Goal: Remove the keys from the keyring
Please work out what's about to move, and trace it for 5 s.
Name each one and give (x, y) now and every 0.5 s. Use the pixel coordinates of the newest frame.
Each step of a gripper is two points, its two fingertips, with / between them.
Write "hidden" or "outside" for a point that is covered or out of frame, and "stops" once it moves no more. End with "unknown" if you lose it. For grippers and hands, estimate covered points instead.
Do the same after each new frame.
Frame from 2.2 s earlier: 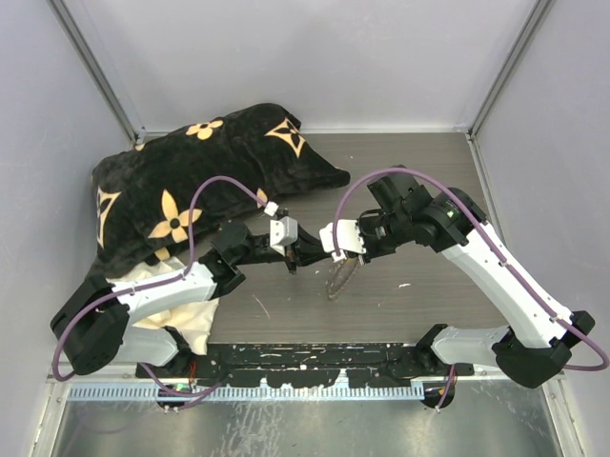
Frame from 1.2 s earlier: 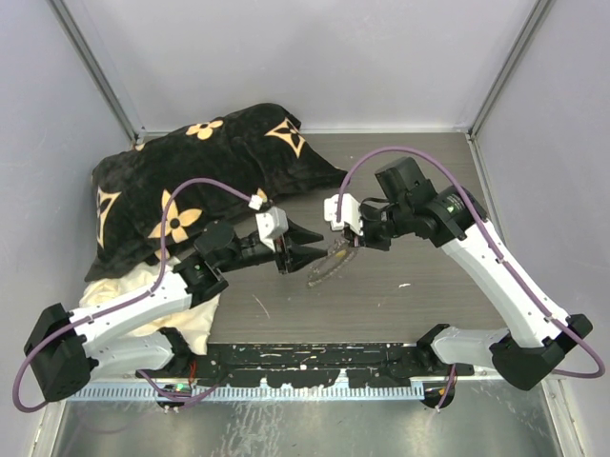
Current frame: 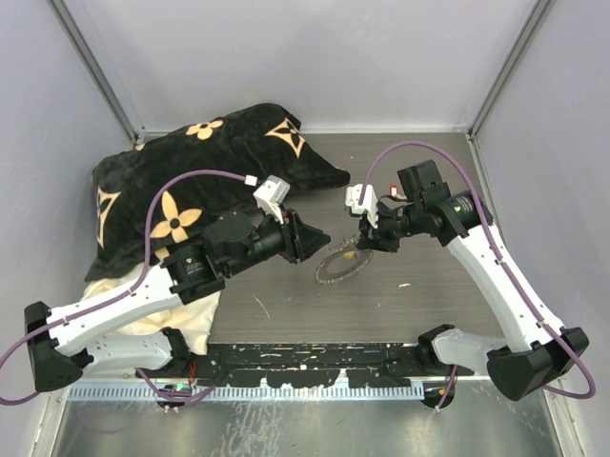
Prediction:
large keyring with coloured keys: (344, 260) (343, 257) (342, 255) (341, 253) (342, 253) (343, 254) (343, 255) (343, 260) (341, 271) (340, 282) (339, 289)
robot's left gripper: (322, 232)/(329, 235) (332, 234)/(341, 238) (334, 231)/(344, 236) (338, 230)/(347, 235) (339, 234)/(346, 238) (341, 235)/(342, 236) (338, 237)/(339, 238) (335, 240)/(336, 241) (318, 232)/(326, 241) (320, 243)/(326, 262) (329, 262)/(331, 279)
robot's right gripper: (358, 245)/(358, 243) (356, 240)/(356, 239) (355, 240)/(355, 239) (354, 241)/(354, 240) (354, 241)/(354, 240) (355, 239)/(355, 238) (356, 237)/(356, 236) (350, 243)/(351, 242) (351, 247)/(351, 246) (352, 267)/(351, 265) (350, 273)/(349, 272)

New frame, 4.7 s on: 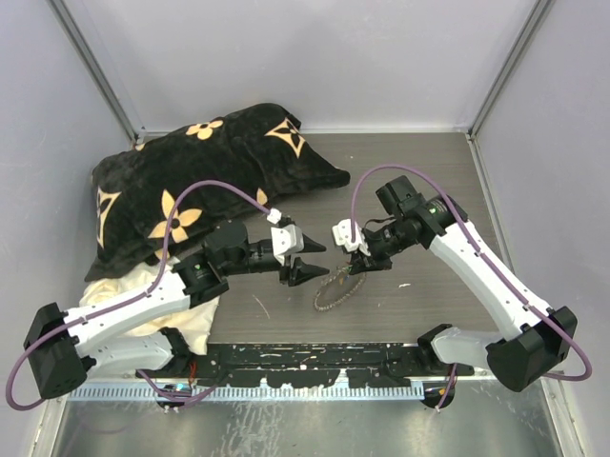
robot's left gripper: (326, 251)/(330, 270) (332, 263)/(333, 279) (337, 267)/(338, 279) (338, 269)/(339, 280) (339, 273)/(339, 281) (337, 279)/(337, 280) (335, 274)/(335, 275) (338, 278)/(339, 279) (338, 275)/(338, 276) (341, 271)/(341, 271) (340, 271)/(340, 272)

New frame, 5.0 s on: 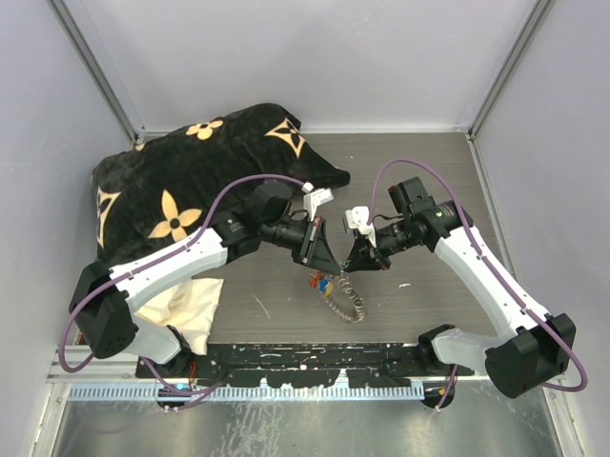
large keyring with coloured keys: (341, 294) (329, 299) (336, 293) (334, 284) (332, 287) (333, 283) (333, 282) (333, 282) (336, 285) (335, 278) (336, 270)
robot's left gripper: (340, 272)/(340, 272) (332, 272)/(332, 272) (334, 272)/(334, 272) (325, 258)/(331, 262) (310, 252)/(320, 262) (327, 262)/(336, 268) (328, 263)/(338, 270) (329, 265)/(337, 270) (332, 267)/(333, 267) (331, 264)/(332, 264) (321, 266)/(322, 267)
robot's right gripper: (344, 268)/(344, 267) (343, 271)/(343, 270) (344, 272)/(343, 271) (345, 273)/(345, 272) (345, 272)/(345, 271) (344, 271)/(344, 270) (345, 271)/(344, 270) (345, 271)/(344, 270) (345, 271)/(345, 270) (348, 262)/(348, 261) (348, 257)/(348, 256)

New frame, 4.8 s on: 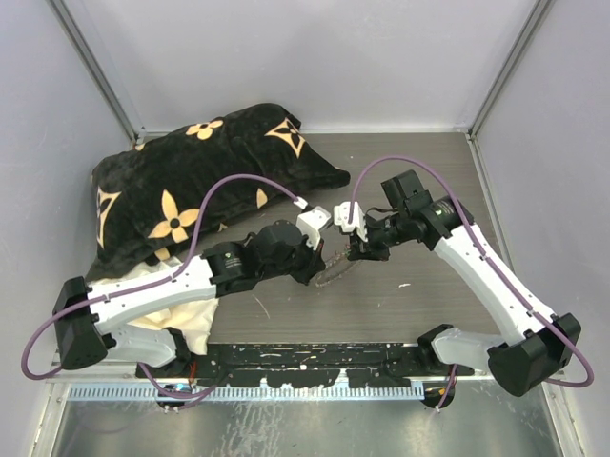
large keyring with coloured keys: (336, 266) (336, 279) (336, 288) (337, 288) (338, 289) (338, 289) (338, 290) (338, 290) (339, 289) (340, 283) (342, 277)
robot's left gripper: (324, 265)/(325, 266) (308, 257)/(312, 262) (330, 261)/(333, 270) (335, 266)/(337, 277) (334, 267)/(335, 280) (335, 272)/(336, 281) (336, 270)/(337, 279) (337, 270)/(338, 277) (338, 275)/(338, 276) (335, 273)/(335, 274) (330, 273)/(330, 274)
robot's right gripper: (348, 257)/(348, 256) (347, 261)/(347, 260) (347, 268)/(347, 267) (346, 269)/(346, 268) (346, 270)/(346, 269) (346, 270)/(346, 269) (347, 271)/(346, 270) (346, 271)/(346, 270) (347, 270)/(347, 269) (348, 264)/(348, 263) (349, 259)/(349, 258)

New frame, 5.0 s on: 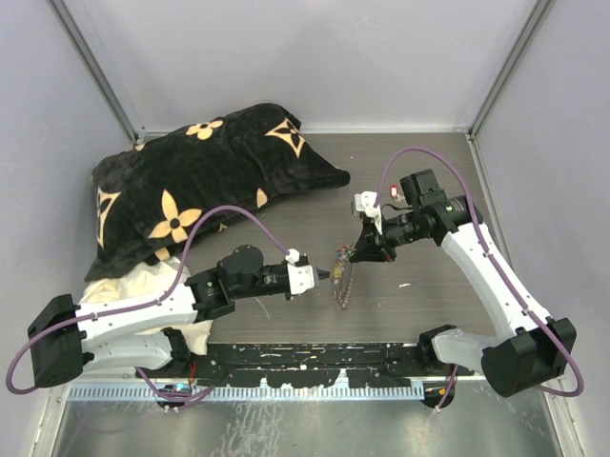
large keyring with coloured keys: (342, 276) (339, 278) (339, 277) (342, 273) (339, 273) (338, 271) (337, 274) (336, 275) (333, 276) stops
robot's left gripper: (329, 274)/(329, 275) (324, 266)/(328, 283) (323, 248)/(335, 262) (328, 250)/(345, 256) (333, 252)/(351, 256) (335, 255)/(347, 258) (335, 255)/(342, 258) (333, 255)/(339, 259) stops

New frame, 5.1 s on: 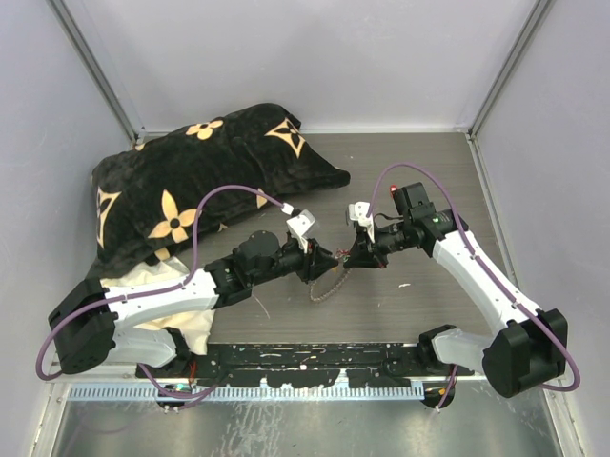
large keyring with coloured keys: (330, 276) (332, 279) (330, 279) (328, 281) (326, 288) (326, 288) (327, 290) (325, 291) (322, 292) (327, 288) (332, 292)
robot's left gripper: (332, 254)/(336, 259) (332, 257)/(336, 262) (331, 258)/(335, 262) (330, 260)/(334, 265) (330, 268)/(334, 272) (331, 268)/(334, 273) (331, 271)/(335, 276) (331, 271)/(334, 276) (322, 267)/(326, 273) (312, 266)/(321, 278) (321, 269)/(324, 283)
robot's right gripper: (344, 264)/(344, 263) (344, 262)/(344, 261) (344, 265)/(344, 263) (344, 267)/(343, 261) (341, 271)/(341, 264) (335, 270)/(335, 270) (336, 273)/(336, 269) (337, 270)/(337, 270) (334, 269)/(334, 269) (338, 266)/(338, 266) (340, 274)/(340, 274)

